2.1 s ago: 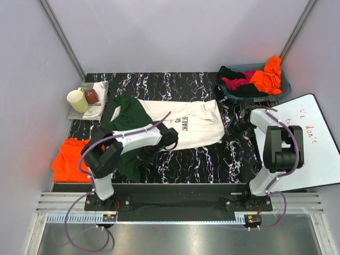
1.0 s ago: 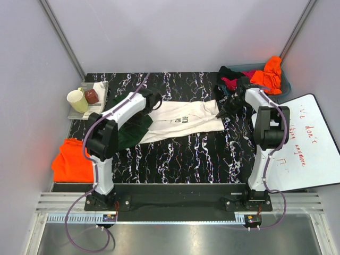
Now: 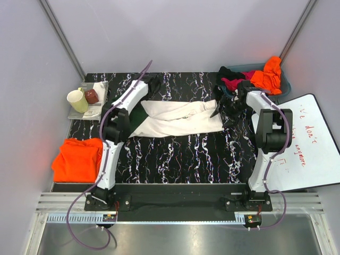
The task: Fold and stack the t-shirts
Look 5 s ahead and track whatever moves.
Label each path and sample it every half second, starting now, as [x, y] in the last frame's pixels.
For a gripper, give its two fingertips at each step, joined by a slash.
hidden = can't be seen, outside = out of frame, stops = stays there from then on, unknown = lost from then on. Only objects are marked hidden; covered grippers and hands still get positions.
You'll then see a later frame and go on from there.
robot's left gripper: [119, 106]/[123, 108] [108, 108]/[125, 112] [114, 114]/[132, 113] [123, 118]/[140, 119] [125, 108]/[125, 108] [113, 97]/[113, 97] [113, 89]/[115, 89] [105, 91]/[122, 91] [130, 116]/[130, 116] [149, 136]/[149, 136] [138, 137]/[138, 137]
robot's right gripper: [211, 117]/[222, 126] [209, 113]/[222, 120] [188, 112]/[203, 113] [190, 115]/[205, 115] [192, 119]/[207, 119] [193, 121]/[208, 121] [197, 127]/[213, 126] [196, 120]/[212, 120] [185, 107]/[185, 107] [187, 114]/[187, 114] [195, 117]/[195, 117]

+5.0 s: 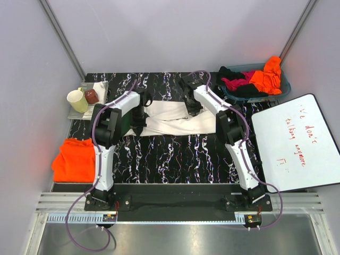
white and green t-shirt: [164, 117] [164, 117] [164, 117] [169, 119] [174, 120] [179, 121] [177, 121] [177, 121] [172, 124] [166, 129] [166, 129]
robot's left gripper: [138, 137]/[138, 137] [138, 134]/[138, 134] [141, 125]/[141, 125] [142, 131]/[142, 131] [135, 123]/[135, 123] [152, 115]/[152, 115] [187, 133]/[187, 133] [195, 154]/[195, 154] [183, 161]/[183, 161] [150, 167]/[150, 167] [141, 135]/[141, 135]
robot's right gripper: [195, 117]/[195, 117] [197, 117]/[197, 117] [193, 101]/[193, 101] [192, 109]/[192, 109] [199, 120]/[199, 120] [203, 133]/[203, 133] [203, 107]/[203, 107] [214, 107]/[214, 107] [209, 107]/[209, 107] [184, 103]/[184, 103] [168, 110]/[168, 110]

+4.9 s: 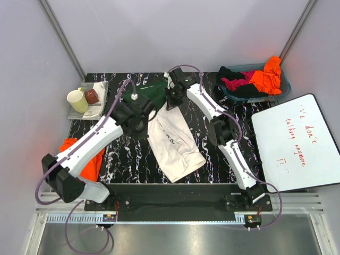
white and green t-shirt: [166, 129] [166, 129] [178, 125] [180, 125] stops
robot's left gripper: [142, 138]/[142, 138] [140, 135]/[140, 135] [149, 143]/[149, 143] [169, 157]/[169, 157] [171, 151]/[186, 158] [144, 127]/[163, 127] [135, 137]/[154, 136] [133, 136]/[152, 135] [133, 136]/[152, 136] [131, 139]/[150, 139] [132, 141]/[151, 141]
robot's right gripper: [168, 110]/[168, 110] [172, 106]/[172, 106] [192, 104]/[192, 104] [201, 106]/[201, 106] [205, 108]/[210, 109] [187, 150]/[198, 151] [182, 162]/[190, 163] [180, 164]/[188, 165] [183, 162]/[186, 162] [185, 158]/[185, 158] [194, 171]/[195, 171]

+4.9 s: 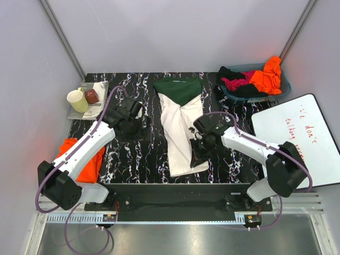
white and green t-shirt: [182, 125] [183, 127] [183, 127] [183, 127] [181, 127] [181, 126] [181, 126] [180, 123] [180, 113] stops
robot's left gripper: [132, 141]/[150, 140] [147, 153]/[164, 151] [174, 171]/[182, 169] [177, 173]/[177, 173] [163, 169]/[165, 169] [151, 178]/[166, 175] [171, 175]/[171, 175] [164, 166]/[164, 166] [162, 135]/[163, 135] [158, 119]/[174, 115] [155, 120]/[170, 116]
robot's right gripper: [192, 167]/[192, 167] [190, 156]/[207, 155] [208, 158]/[222, 160] [204, 164]/[217, 168] [198, 162]/[211, 166] [194, 168]/[204, 172] [196, 169]/[198, 169] [194, 158]/[195, 159] [191, 135]/[192, 135] [191, 117]/[193, 118] [186, 108]/[200, 111]

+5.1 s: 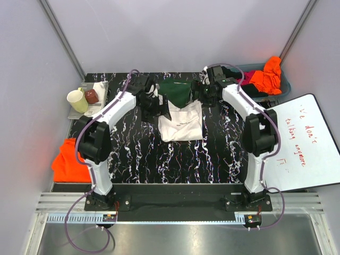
white and green t-shirt: [180, 110] [180, 110] [180, 110] [178, 112] [178, 112] [178, 112] [178, 112] [178, 112] [178, 112] [177, 114] [172, 120]
robot's left gripper: [156, 123]/[171, 119] [168, 131]/[168, 131] [168, 139]/[168, 139] [160, 140]/[160, 140] [157, 131]/[157, 131] [155, 133]/[155, 133] [147, 134]/[159, 132] [144, 143]/[157, 140] [155, 140]/[157, 139] [156, 142]/[156, 142] [154, 146]/[154, 146]
robot's right gripper: [187, 103]/[201, 106] [191, 120]/[191, 120] [191, 131]/[191, 131] [198, 139]/[198, 139] [190, 132]/[190, 132] [182, 151]/[182, 151] [182, 142]/[186, 142] [190, 145]/[201, 149] [188, 144]/[196, 147] [189, 146]/[190, 146] [191, 146]/[192, 146]

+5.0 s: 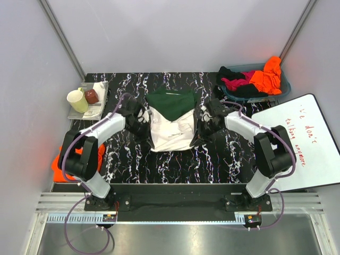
white and green t-shirt: [172, 120] [172, 109] [171, 105] [170, 100] [170, 99] [170, 99] [170, 100] [169, 108] [168, 126] [168, 129] [168, 130]
robot's left gripper: [154, 146]/[154, 146] [158, 110]/[158, 110] [160, 97]/[160, 97] [151, 88]/[161, 80] [149, 111]/[159, 104] [148, 101]/[159, 93] [150, 104]/[154, 102] [153, 109]/[153, 109] [146, 143]/[152, 140] [138, 119]/[152, 115] [149, 114]/[150, 113]
robot's right gripper: [191, 146]/[192, 146] [187, 113]/[188, 113] [188, 101]/[188, 101] [186, 89]/[187, 89] [191, 87]/[203, 91] [187, 96]/[200, 102] [181, 107]/[193, 112] [181, 115]/[182, 116] [185, 137]/[187, 138] [180, 115]/[191, 118] [176, 114]/[186, 117]

